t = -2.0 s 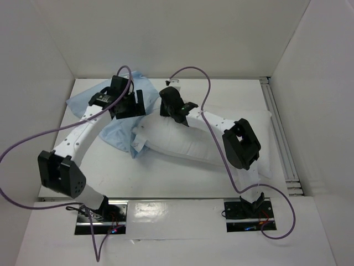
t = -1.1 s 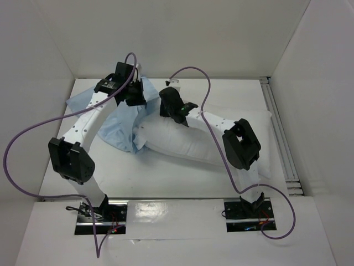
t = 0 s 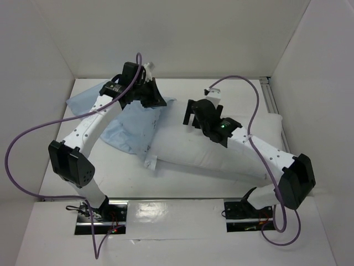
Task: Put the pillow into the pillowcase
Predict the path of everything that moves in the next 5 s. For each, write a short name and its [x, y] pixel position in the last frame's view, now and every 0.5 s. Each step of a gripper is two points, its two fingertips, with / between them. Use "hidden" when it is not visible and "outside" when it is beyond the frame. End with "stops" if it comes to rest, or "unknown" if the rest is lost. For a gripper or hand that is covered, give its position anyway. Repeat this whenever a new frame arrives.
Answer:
light blue pillowcase: [124, 116] [125, 114] [127, 112] [127, 111] [128, 110] [128, 110] [128, 110] [127, 109] [126, 109] [125, 108] [123, 108]
robot's left gripper: [166, 104]/[166, 104] [185, 114]/[185, 114] [195, 123]/[195, 123] [169, 117]/[186, 120] [132, 148]/[148, 148] [138, 149]/[148, 148] [151, 148]/[151, 148] [149, 152]/[149, 152] [138, 155]/[149, 154] [142, 154]/[142, 154] [143, 154]/[143, 154]
robot's right gripper: [188, 116]/[207, 119] [207, 131]/[207, 131] [208, 124]/[208, 124] [206, 126]/[206, 126] [205, 126]/[205, 126] [204, 125]/[204, 125] [204, 125]/[204, 125] [201, 122]/[206, 124] [189, 128]/[207, 126] [182, 142]/[200, 133] [181, 134]/[181, 134]

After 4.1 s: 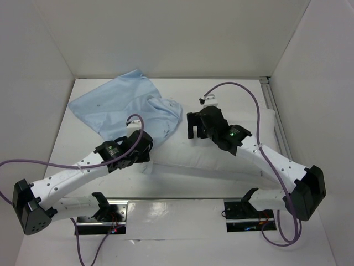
white pillow: [215, 141] [214, 140] [213, 138] [213, 129] [215, 123] [211, 120] [207, 117] [204, 115] [204, 116] [204, 116] [206, 117]
light blue pillowcase: [126, 109] [124, 108] [123, 108] [123, 108] [122, 109] [119, 114] [116, 119] [113, 123] [113, 123] [113, 123] [117, 120]
robot's left gripper: [138, 154]/[147, 154] [142, 154]/[142, 154] [144, 153]/[144, 153] [144, 148]/[144, 148] [146, 151]/[146, 151] [158, 151]/[158, 151] [164, 146]/[172, 149] [140, 108]/[151, 108] [143, 100]/[149, 99] [149, 102]/[153, 101] [170, 101]/[170, 101]
robot's right gripper: [188, 129]/[207, 126] [178, 146]/[195, 136] [183, 127]/[183, 127] [189, 118]/[189, 118] [194, 114]/[194, 114] [189, 111]/[189, 111] [178, 115]/[178, 115] [179, 119]/[179, 119] stops

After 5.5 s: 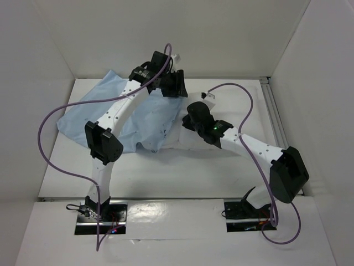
white pillow: [211, 119] [212, 119] [212, 119] [212, 119] [213, 116] [212, 113] [212, 115] [210, 115] [205, 125] [200, 132] [196, 131]
light blue pillowcase: [122, 115] [121, 113] [121, 111] [121, 111] [121, 109] [121, 111] [121, 113] [121, 115] [124, 125] [124, 133] [119, 133]
robot's left gripper: [179, 96]/[187, 95] [144, 120]/[156, 120] [149, 147]/[159, 148] [148, 142]/[155, 142] [162, 134]/[162, 134] [172, 137]/[172, 137] [165, 133]/[165, 133] [172, 126]/[172, 126] [206, 112]/[206, 112] [185, 117]/[199, 121] [145, 96]/[161, 95]
robot's right gripper: [185, 119]/[185, 119] [188, 114]/[188, 114] [187, 113]/[187, 113] [186, 113]/[186, 113] [187, 109]/[187, 109] [184, 106]/[184, 106] [193, 102]/[211, 108] [239, 123]/[240, 124] [230, 101]/[230, 101] [213, 142]/[213, 142] [215, 133]/[232, 142]

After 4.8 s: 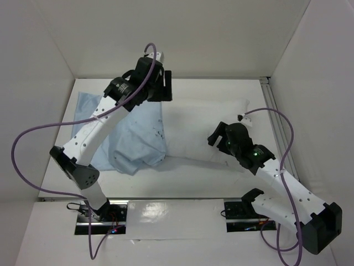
white pillow: [196, 131] [196, 130] [196, 130] [196, 130] [195, 130] [193, 134] [195, 132] [197, 130] [198, 129] [197, 128] [195, 123]
light blue pillowcase: [120, 133] [117, 134] [117, 134] [117, 134] [117, 132] [133, 118] [136, 112] [140, 107] [142, 104] [142, 102] [145, 99]
robot's left gripper: [156, 94]/[171, 94] [146, 99]/[161, 99] [151, 100]/[164, 101] [160, 100]/[161, 100] [171, 103]/[171, 103] [211, 117]/[211, 117] [196, 112]/[211, 117] [141, 124]/[157, 127] [146, 138]/[158, 140] [150, 134]/[150, 134] [189, 124]/[189, 124]
robot's right gripper: [209, 138]/[224, 145] [224, 131]/[241, 141] [223, 130]/[241, 138] [238, 121]/[253, 132] [233, 131]/[233, 131] [220, 139]/[220, 139] [231, 138]/[231, 138] [233, 131]/[243, 138] [230, 129]/[245, 138] [222, 138]/[238, 145] [210, 140]/[210, 140]

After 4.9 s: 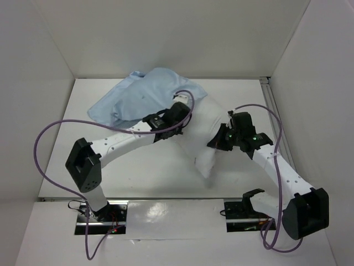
white pillow: [194, 125] [196, 115] [200, 126] [201, 128] [189, 131] [181, 131] [185, 126] [183, 123] [176, 124] [182, 120] [189, 108]
light blue pillowcase: [145, 99] [144, 101] [137, 111] [137, 113] [142, 150] [144, 165] [139, 123] [134, 100] [127, 103] [125, 107] [131, 102]
robot's left gripper: [177, 126]/[177, 126] [193, 110]/[193, 110] [189, 134]/[189, 134] [190, 135]/[190, 135] [197, 127]/[197, 127] [206, 142]/[206, 142] [183, 90]/[183, 90] [181, 96]/[181, 96] [168, 95]/[168, 95] [179, 87]/[193, 87] [155, 55]/[172, 57]
robot's right gripper: [209, 145]/[209, 145] [218, 125]/[218, 125] [221, 135]/[236, 144] [222, 149]/[237, 158] [219, 131]/[219, 131] [224, 131]/[224, 131] [225, 132]/[225, 132] [205, 136]/[205, 136] [201, 142]/[201, 142] [221, 104]/[226, 113] [234, 87]/[247, 99]

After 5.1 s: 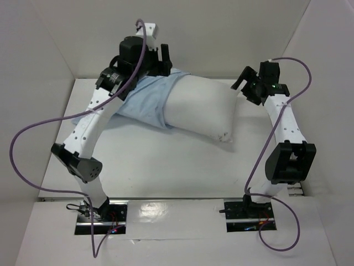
white pillow: [190, 105] [188, 107] [187, 107] [180, 106] [164, 127] [153, 144] [151, 147] [150, 148] [146, 142] stops
light blue pillowcase: [133, 101] [131, 100] [131, 99] [131, 96] [118, 120] [108, 137] [106, 136] [104, 137] [98, 138] stops
robot's left gripper: [154, 62]/[172, 64] [158, 90]/[173, 93] [163, 99]/[166, 99] [197, 87]/[197, 87] [196, 120]/[196, 120] [170, 107]/[180, 108] [159, 106]/[170, 107] [168, 111]/[168, 111] [178, 102]/[180, 102] [145, 101]/[157, 101] [153, 110]/[157, 110]
robot's right gripper: [232, 88]/[247, 98] [227, 101]/[242, 110] [220, 106]/[232, 113] [212, 98]/[212, 98] [194, 128]/[194, 128] [180, 147]/[191, 149] [194, 137]/[208, 142] [190, 139]/[203, 145] [184, 126]/[184, 126] [187, 131]/[187, 131] [187, 131]/[187, 131]

